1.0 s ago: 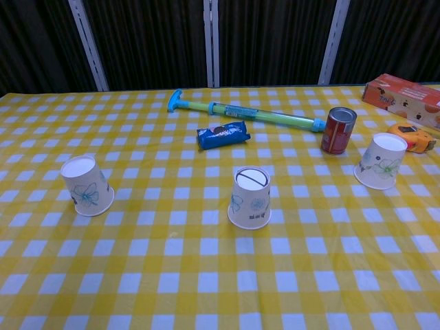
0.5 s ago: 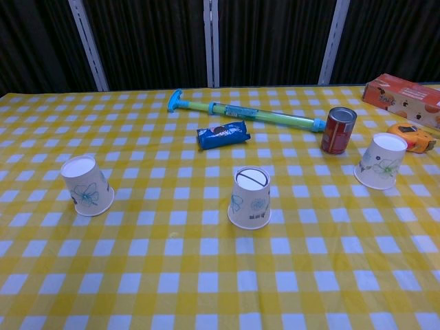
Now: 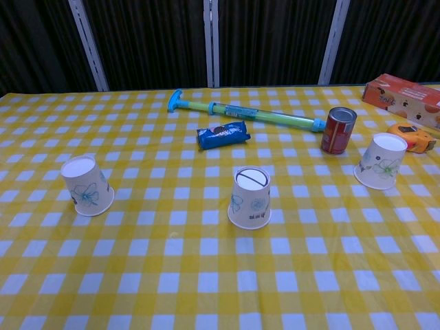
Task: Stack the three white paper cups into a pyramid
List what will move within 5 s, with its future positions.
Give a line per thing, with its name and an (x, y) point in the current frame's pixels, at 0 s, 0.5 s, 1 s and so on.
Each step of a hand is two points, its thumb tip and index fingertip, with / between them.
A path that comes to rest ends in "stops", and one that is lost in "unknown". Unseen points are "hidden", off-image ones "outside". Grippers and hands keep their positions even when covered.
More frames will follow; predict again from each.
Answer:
white paper cup with blue flower: (87, 186) (87, 186) (87, 186) (104, 172) (160, 171) (210, 192) (221, 197) stops
white paper cup with black line: (250, 197) (250, 197) (250, 197) (250, 197) (250, 197) (261, 197) (265, 197) stops
left robot hand: outside (43, 168)/(74, 125) (63, 188)/(89, 153) (86, 170)/(107, 142) (144, 167)/(164, 140) (198, 187)/(216, 160) (189, 189)/(220, 134) (121, 157)/(153, 80) outside outside outside
right robot hand: outside outside outside outside outside outside outside outside outside (407, 141)/(382, 101) (399, 159)/(379, 132)

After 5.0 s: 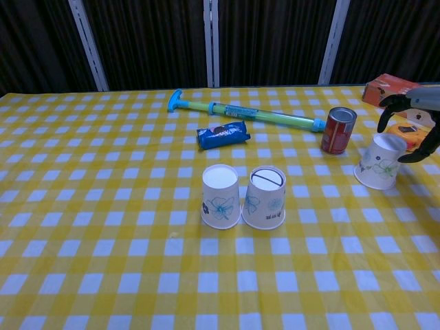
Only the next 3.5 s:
white paper cup with green flower: (380, 162) (376, 160) (366, 105) (304, 123) (262, 136) (251, 146) (248, 153) (247, 157)
right robot hand: (399, 159)/(379, 132) (390, 155)/(378, 133) (386, 100)/(371, 69) (325, 120)/(305, 85) (282, 134)/(261, 98) (267, 143)/(249, 109) (264, 152)/(240, 109) (265, 159)/(230, 100)

